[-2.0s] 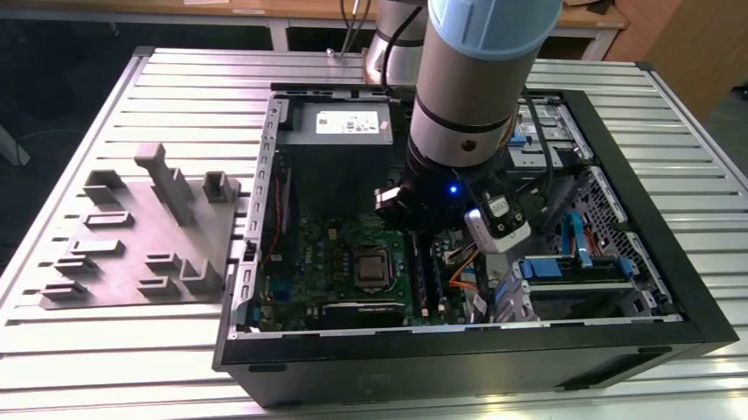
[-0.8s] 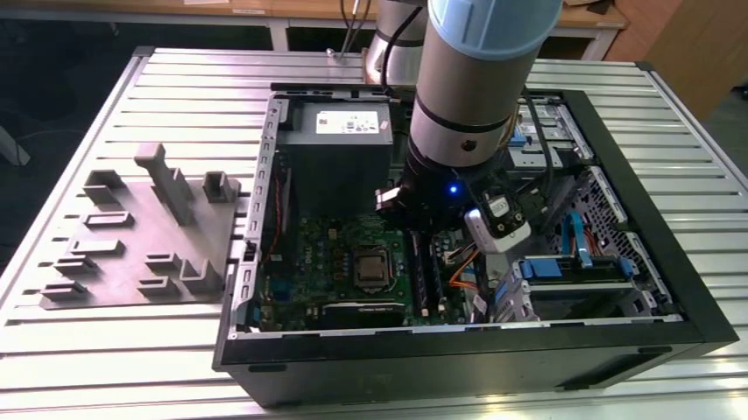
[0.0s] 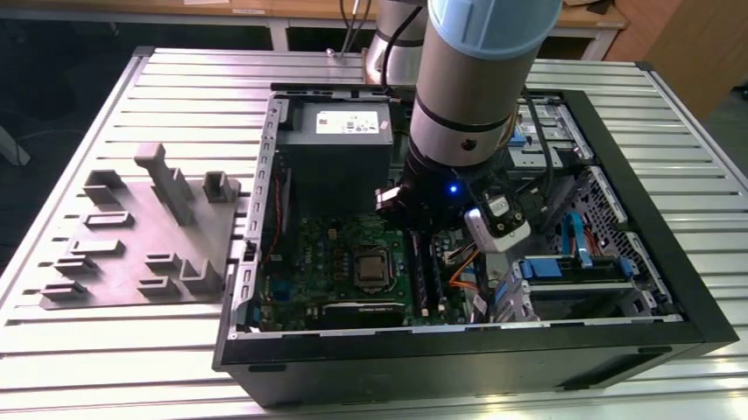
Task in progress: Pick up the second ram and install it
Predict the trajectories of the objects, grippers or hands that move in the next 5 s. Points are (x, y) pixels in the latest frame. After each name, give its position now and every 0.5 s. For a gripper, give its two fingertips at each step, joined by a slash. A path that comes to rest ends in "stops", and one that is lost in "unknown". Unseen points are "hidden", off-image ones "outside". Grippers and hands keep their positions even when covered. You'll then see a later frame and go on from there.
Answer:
gripper: (424, 244)/(424, 244) (423, 241)/(423, 241) (422, 235)/(422, 235) (421, 229)/(421, 229) (420, 223)/(419, 223) stops

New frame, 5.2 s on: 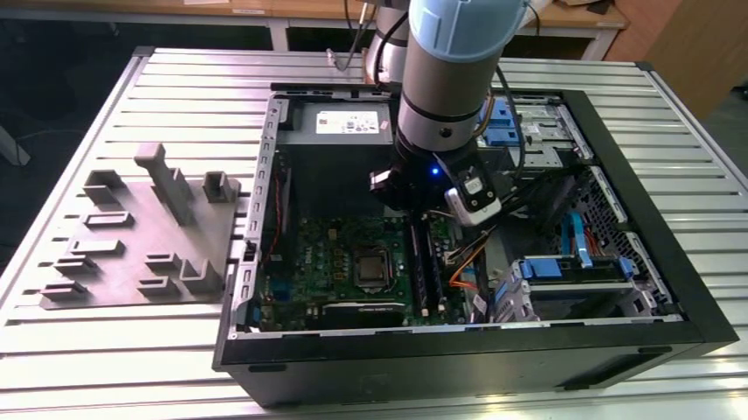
gripper: (414, 223)/(414, 223) (414, 223)/(414, 223) (414, 221)/(414, 221) (415, 218)/(415, 218) (415, 218)/(415, 218) (416, 221)/(415, 221) (417, 228)/(416, 228) (418, 237)/(418, 237) (418, 239)/(418, 239) (418, 238)/(418, 238) (419, 244)/(419, 244)

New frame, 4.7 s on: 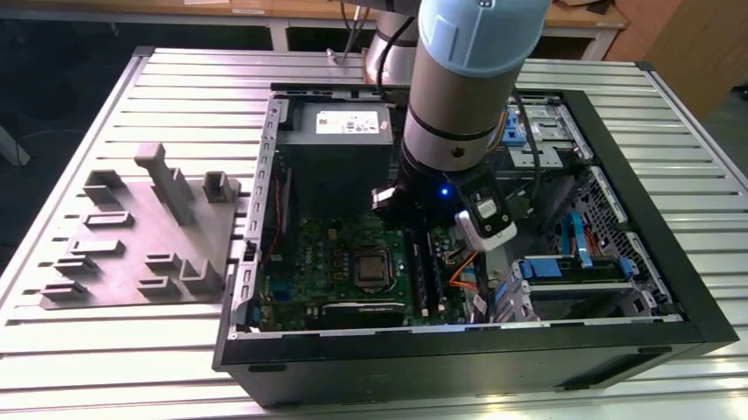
gripper: (419, 239)/(418, 239) (420, 247)/(420, 247) (421, 255)/(421, 255) (422, 259)/(422, 259) (422, 259)/(422, 259) (425, 259)/(425, 259) (426, 263)/(425, 263) (426, 267)/(426, 267) (427, 267)/(426, 267) (427, 271)/(427, 271) (427, 275)/(427, 275)

